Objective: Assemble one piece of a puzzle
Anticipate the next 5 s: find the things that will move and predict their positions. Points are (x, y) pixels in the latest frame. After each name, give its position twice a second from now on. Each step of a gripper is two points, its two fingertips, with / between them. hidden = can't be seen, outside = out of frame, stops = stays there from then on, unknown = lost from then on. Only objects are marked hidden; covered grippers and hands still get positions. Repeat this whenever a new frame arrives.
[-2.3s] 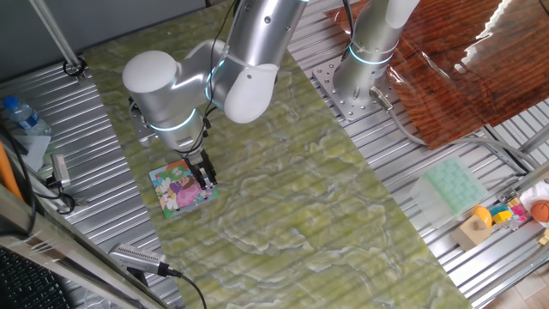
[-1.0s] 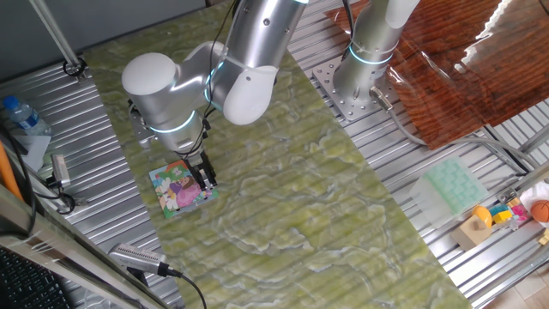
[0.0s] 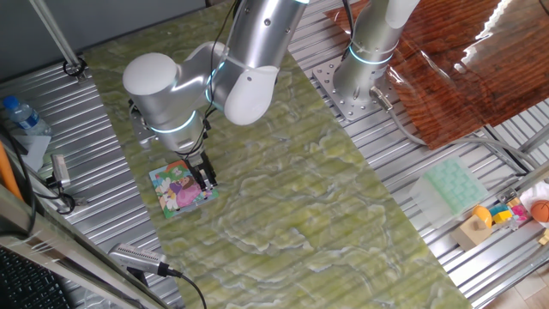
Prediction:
gripper: (212, 187)/(212, 187) (212, 187)/(212, 187) (213, 182)/(213, 182) (215, 178)/(215, 178) (214, 176)/(214, 176) stops

